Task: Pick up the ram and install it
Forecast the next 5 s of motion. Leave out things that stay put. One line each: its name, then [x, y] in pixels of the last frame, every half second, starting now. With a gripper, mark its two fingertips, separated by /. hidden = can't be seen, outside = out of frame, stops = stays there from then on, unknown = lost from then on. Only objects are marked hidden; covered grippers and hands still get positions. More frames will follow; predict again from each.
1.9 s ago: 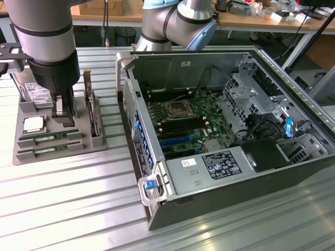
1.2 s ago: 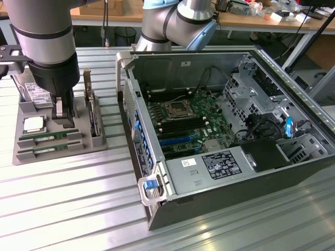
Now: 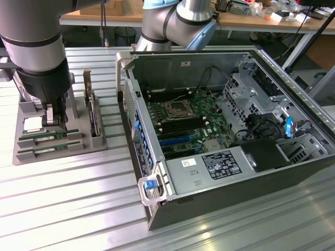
gripper: [63, 122]/[63, 132] [59, 125]/[59, 135] [58, 127]/[57, 136] [56, 128]/[56, 138] [56, 129]/[55, 139] [55, 130]/[55, 140] [55, 131]/[55, 141] [56, 132]/[55, 142] [56, 133]/[56, 143] [56, 134]/[56, 144] [57, 136]/[56, 145]

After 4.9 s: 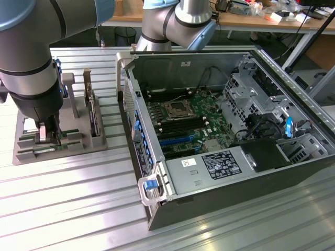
gripper: [57, 135]/[56, 145] [57, 137]/[57, 146] [56, 139]/[56, 149] [56, 140]/[56, 150] [54, 140]/[54, 149] [53, 142]/[54, 151] [54, 143]/[54, 152] [54, 144]/[54, 153] [54, 143]/[54, 152] [54, 146]/[54, 149] [54, 147]/[54, 148]

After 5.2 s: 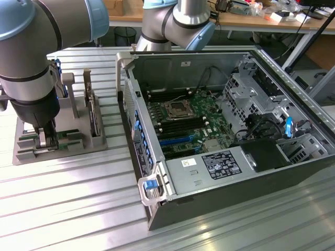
green RAM stick: [49, 149] [49, 147] [48, 146] [48, 145] [47, 144] [47, 143] [46, 140] [45, 138] [44, 137] [42, 134] [40, 131]
gripper: [54, 147]/[54, 148] [54, 147]/[54, 148] [54, 147]/[54, 148] [53, 145]/[53, 146] [51, 142]/[51, 143] [51, 141]/[51, 141] [50, 139]/[50, 140] [49, 137]/[49, 138] [48, 135]/[48, 136] [47, 132]/[47, 133] [45, 129]/[45, 130]

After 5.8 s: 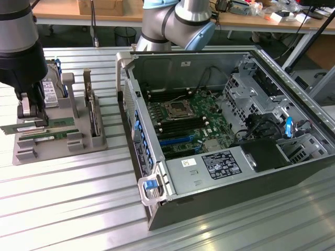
green RAM stick: [38, 125] [36, 122] [34, 119] [33, 116] [30, 111] [28, 107] [26, 103] [24, 98] [21, 94] [19, 89] [17, 83]
gripper: [43, 124]/[43, 125] [42, 121]/[42, 122] [40, 117]/[40, 118] [38, 113]/[38, 114] [37, 109]/[37, 110] [35, 105]/[35, 106] [33, 101]/[33, 102] [31, 96]/[31, 97] [29, 92]/[29, 93] [26, 86]/[26, 87] [24, 81]/[24, 82]

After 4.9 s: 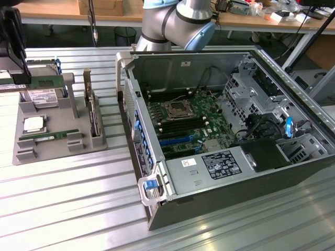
green RAM stick: [17, 85] [15, 78] [12, 71] [10, 64] [7, 57] [4, 49] [2, 40] [0, 31] [0, 25] [1, 24] [5, 25]
gripper: [25, 82]/[24, 83] [22, 75]/[21, 76] [19, 68]/[19, 69] [16, 61]/[16, 62] [14, 55]/[13, 56] [10, 47]/[10, 48] [7, 38]/[7, 39] [4, 29]/[3, 30] [0, 21]/[0, 22] [4, 21]/[3, 22] [9, 23]/[9, 24]

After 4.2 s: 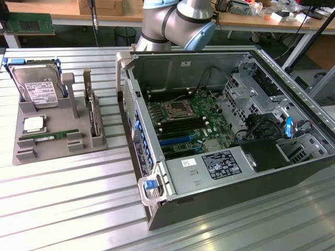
green RAM stick: [0, 23] [2, 24] [6, 26] [11, 27] [16, 27] [20, 28] [25, 29] [31, 29] [36, 30] [41, 30] [45, 30]
gripper: [1, 20]/[1, 21] [5, 22]/[5, 22] [11, 23]/[11, 24] [16, 24]/[16, 25] [20, 25]/[20, 26] [26, 25]/[26, 26] [31, 26]/[31, 27] [37, 27]/[37, 28] [43, 27]/[43, 28] [46, 28]/[46, 29] [50, 28]/[50, 29]

